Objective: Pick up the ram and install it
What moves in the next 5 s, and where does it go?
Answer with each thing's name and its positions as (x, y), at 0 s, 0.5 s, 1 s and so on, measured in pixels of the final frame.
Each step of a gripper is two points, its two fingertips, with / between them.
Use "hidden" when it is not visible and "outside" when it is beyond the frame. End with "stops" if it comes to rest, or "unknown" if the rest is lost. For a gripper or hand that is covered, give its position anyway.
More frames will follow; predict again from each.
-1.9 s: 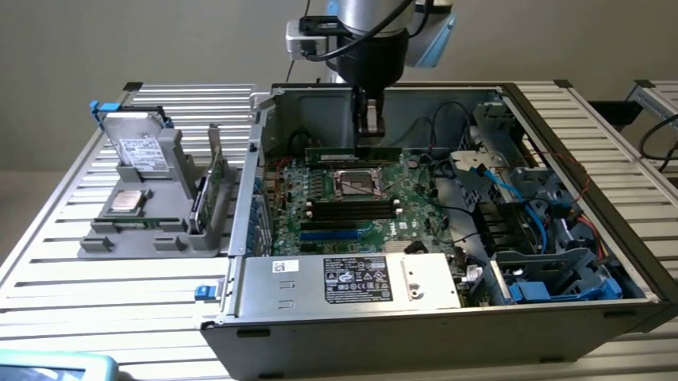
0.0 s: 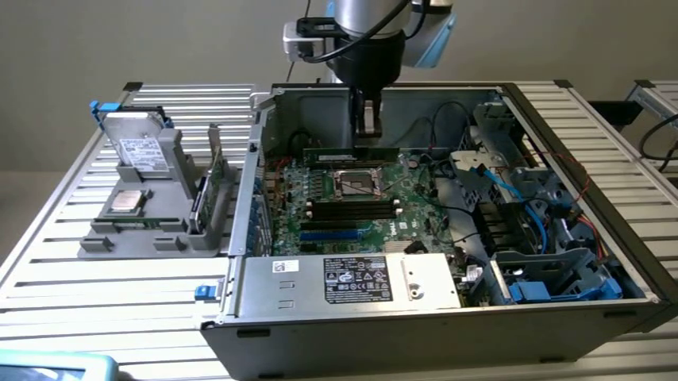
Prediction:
green RAM stick: (351, 156) (351, 158) (351, 161) (351, 165) (352, 171) (355, 178) (356, 183) (356, 187) (357, 191) (359, 195) (357, 199)
gripper: (359, 153)/(359, 155) (358, 156)/(359, 158) (358, 158)/(359, 160) (358, 163)/(358, 165) (359, 170)/(359, 172) (363, 176)/(363, 178) (364, 181)/(364, 183) (363, 185)/(364, 187) (364, 189)/(364, 191) (367, 193)/(367, 195) (365, 196)/(366, 198)

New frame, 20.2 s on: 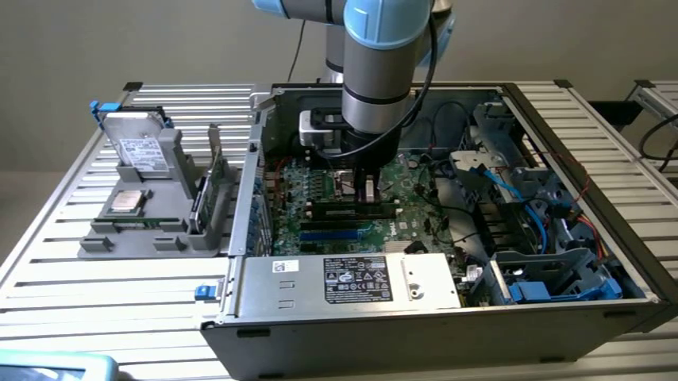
gripper: (361, 205)/(361, 209) (360, 199)/(362, 214) (360, 198)/(362, 215) (360, 198)/(362, 215) (360, 198)/(362, 215) (360, 197)/(362, 215) (361, 193)/(363, 211) (362, 187)/(364, 205) (362, 184)/(364, 202) stops

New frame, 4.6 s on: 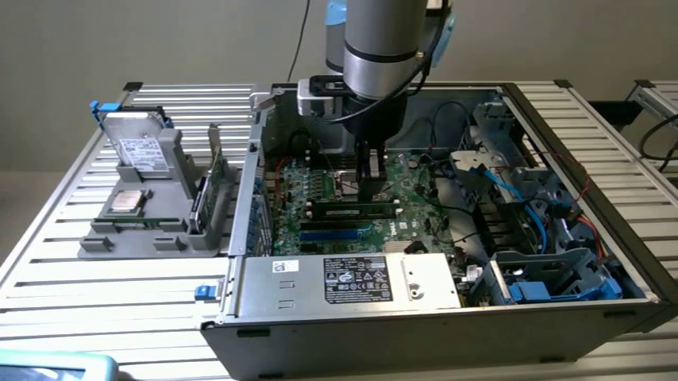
gripper: (363, 181)/(365, 199) (363, 181)/(365, 199) (363, 182)/(365, 199) (362, 182)/(364, 200) (362, 182)/(364, 200) (362, 182)/(364, 200) (363, 185)/(364, 198) (363, 190)/(364, 193) (363, 191)/(363, 192) (365, 193)/(365, 193) (370, 194)/(370, 195)

